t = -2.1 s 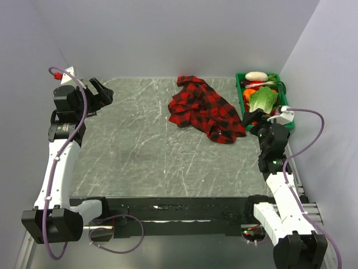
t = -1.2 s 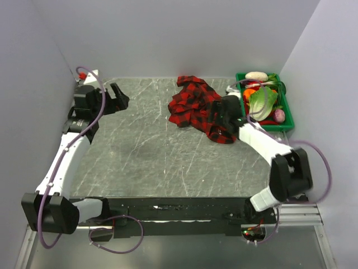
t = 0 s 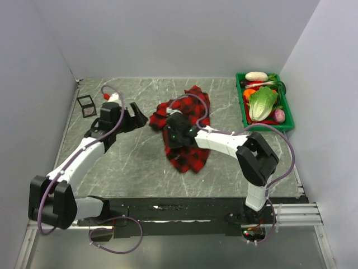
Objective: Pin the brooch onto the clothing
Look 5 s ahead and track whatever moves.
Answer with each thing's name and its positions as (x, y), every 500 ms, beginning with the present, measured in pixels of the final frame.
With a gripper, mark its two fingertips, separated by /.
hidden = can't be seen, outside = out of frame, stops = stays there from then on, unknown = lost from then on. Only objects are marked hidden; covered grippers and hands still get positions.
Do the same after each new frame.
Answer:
red and black plaid shirt: (183, 129) (179, 135) (178, 136) (176, 135) (171, 130) (176, 117) (171, 140) (172, 143) (172, 143) (168, 139) (176, 143)
robot's left gripper: (131, 124)/(146, 119) (141, 144)/(156, 139) (151, 155)/(166, 151) (158, 154)/(158, 154) (144, 136)/(144, 136) (133, 105)/(133, 105) (134, 103)/(134, 103) (130, 115)/(130, 115) (128, 113)/(128, 113) (135, 78)/(135, 78) (145, 84)/(162, 87)
robot's right gripper: (169, 144)/(170, 144) (169, 135)/(186, 132) (190, 133)/(205, 134) (183, 128)/(195, 129) (190, 122)/(190, 122) (221, 111)/(221, 111) (184, 161)/(197, 158) (181, 119)/(196, 119) (193, 129)/(195, 129) (198, 156)/(200, 156) (197, 130)/(212, 132)

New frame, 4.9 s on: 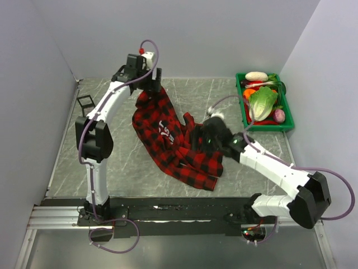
robot's left gripper: (144, 85)/(160, 87) (132, 104)/(150, 103) (134, 140)/(150, 137) (146, 144)/(148, 143) (135, 134)/(135, 134) (118, 119)/(133, 114) (122, 142)/(138, 136) (130, 157)/(142, 150) (134, 158)/(139, 155) (132, 154)/(132, 154) (119, 146)/(119, 146)
robot's right gripper: (193, 145)/(208, 145) (190, 121)/(205, 122) (186, 129)/(199, 130) (192, 131)/(193, 131) (214, 128)/(214, 128) (223, 137)/(233, 138) (198, 159)/(209, 155) (188, 175)/(195, 171) (186, 179)/(192, 175) (187, 177)/(193, 172) (187, 174)/(192, 171)

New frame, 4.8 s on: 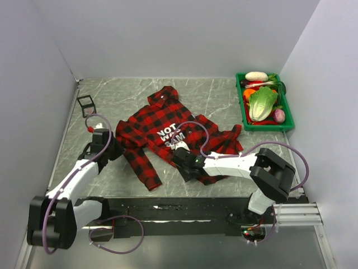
red and black plaid shirt: (175, 138) (173, 138) (171, 138) (170, 144) (168, 148) (168, 150) (168, 150) (164, 152) (159, 154) stops
robot's left gripper: (124, 150)/(124, 150) (112, 142)/(112, 142) (99, 140)/(99, 140) (95, 138)/(95, 138) (88, 142)/(91, 140) (86, 139)/(103, 129) (153, 119)/(170, 116) (158, 140)/(173, 135) (143, 144)/(158, 137) (159, 114)/(175, 111) (159, 104)/(174, 103)
robot's right gripper: (187, 176)/(194, 171) (187, 172)/(189, 171) (188, 172)/(188, 172) (160, 175)/(160, 175) (138, 173)/(139, 172) (168, 139)/(184, 132) (209, 125)/(224, 125) (202, 151)/(215, 151) (191, 152)/(206, 150) (198, 137)/(213, 136) (194, 139)/(206, 138)

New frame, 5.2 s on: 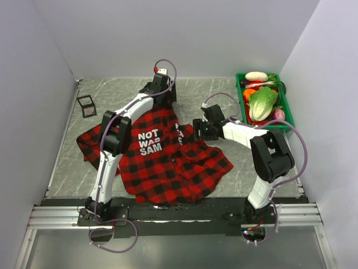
robot's left gripper: (159, 99)/(174, 98) (167, 100)/(175, 100) (169, 100)/(169, 100) (151, 86)/(151, 86) (148, 100)/(148, 100) (146, 103)/(163, 100) (149, 119)/(166, 117) (156, 127)/(166, 125) (161, 128)/(161, 128) (153, 127)/(153, 127) (149, 126)/(149, 126)
robot's right gripper: (194, 140)/(206, 139) (195, 140)/(203, 140) (204, 136)/(204, 136) (194, 142)/(194, 142) (170, 161)/(186, 153) (197, 141)/(214, 142) (196, 144)/(210, 146) (197, 145)/(208, 146) (203, 142)/(203, 142) (204, 134)/(204, 134) (208, 127)/(208, 127)

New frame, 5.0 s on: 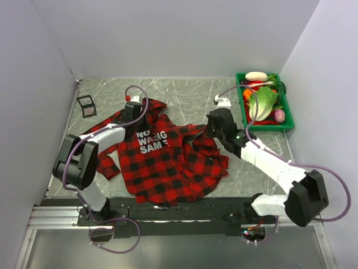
robot's left gripper: (150, 126)/(150, 126) (144, 122)/(144, 122) (142, 122)/(142, 122) (142, 123)/(142, 123) (142, 122)/(142, 122) (144, 123)/(144, 123) (168, 110)/(168, 110) (169, 113)/(184, 113) (154, 116)/(171, 115) (155, 148)/(171, 146) (157, 150)/(172, 148)
robot's right gripper: (208, 127)/(208, 127) (188, 155)/(191, 154) (200, 139)/(216, 140) (201, 145)/(211, 148) (202, 146)/(210, 149) (206, 147)/(206, 147) (233, 132)/(233, 132) (231, 150)/(242, 156) (228, 137)/(238, 143) (240, 146)/(246, 151) (239, 149)/(245, 154)

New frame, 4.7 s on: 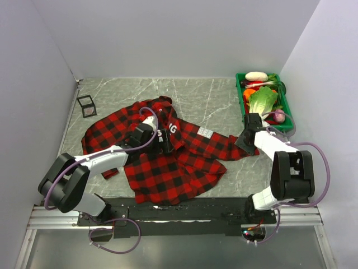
red and black plaid shirt: (162, 151) (162, 151) (166, 149) (169, 148) (173, 147) (173, 147) (173, 147) (173, 147) (176, 144) (179, 140) (180, 138)
robot's left gripper: (158, 148)/(173, 147) (156, 151)/(171, 150) (151, 157)/(166, 154) (143, 157)/(157, 152) (139, 152)/(154, 148) (133, 133)/(149, 128) (144, 109)/(159, 104) (148, 117)/(158, 112) (155, 109)/(164, 104) (160, 102)/(168, 97) (164, 97)/(176, 93)
robot's right gripper: (239, 147)/(246, 152) (240, 150)/(244, 153) (249, 152)/(249, 152) (279, 147)/(279, 147) (281, 139)/(292, 149) (223, 129)/(235, 132) (197, 117)/(205, 119) (197, 122)/(202, 125) (198, 116)/(203, 119) (206, 107)/(210, 110) (209, 95)/(217, 99)

